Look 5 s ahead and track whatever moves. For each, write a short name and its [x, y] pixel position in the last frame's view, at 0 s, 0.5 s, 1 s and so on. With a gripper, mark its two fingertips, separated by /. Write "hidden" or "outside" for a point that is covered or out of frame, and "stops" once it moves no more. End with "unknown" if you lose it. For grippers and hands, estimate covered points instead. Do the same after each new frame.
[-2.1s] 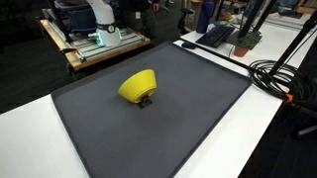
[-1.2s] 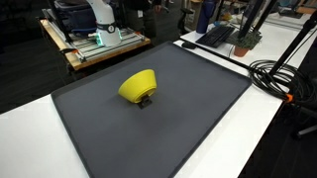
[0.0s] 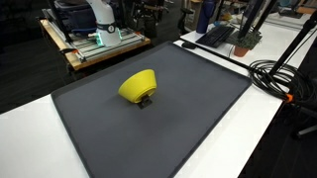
gripper: [137, 27]/[153, 30] [137, 26]/[149, 29] [133, 30]/[143, 34] [134, 31]/[142, 36] [139, 42]/[142, 43] [140, 53]/[138, 50] [141, 54]/[137, 50] [145, 55]/[137, 50] [151, 60]/[137, 56] [147, 64]/[131, 62] [150, 63]/[133, 61]

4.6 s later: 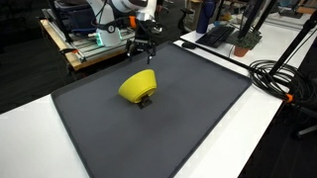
gripper: [148, 64]/[131, 62] [151, 63]/[134, 61] [159, 61]/[140, 61] [159, 62]/[141, 63] [156, 66]/[138, 65] [160, 65]/[142, 65] [161, 68]/[144, 67] [159, 70]/[143, 70] [166, 69]/[153, 69] [167, 70]/[152, 71] [164, 70]/[147, 73]

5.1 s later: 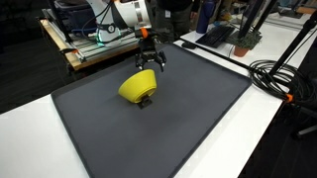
gripper: [163, 71]/[145, 74] [161, 74]/[144, 76] [162, 76]/[155, 76] [160, 76]/[160, 76] [153, 77]/[153, 77] [156, 76]/[148, 76] [155, 68]/[137, 67] [159, 69]/[141, 69] [162, 78]/[148, 79] [158, 85]/[153, 85] [154, 84]/[153, 84]

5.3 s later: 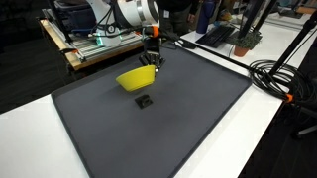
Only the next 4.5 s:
yellow bowl: [136, 78] [136, 66] [136, 64] [136, 64] [136, 65] [136, 68] [135, 70] [137, 79] [138, 85] [137, 88]
gripper: [154, 77]/[153, 77] [155, 66]/[154, 66] [155, 66]/[154, 65] [155, 66]/[154, 65] [155, 66]/[154, 65] [155, 66]/[154, 65] [153, 70]/[152, 70] [154, 77]/[153, 77] [153, 83]/[152, 83] [154, 85]/[146, 85]

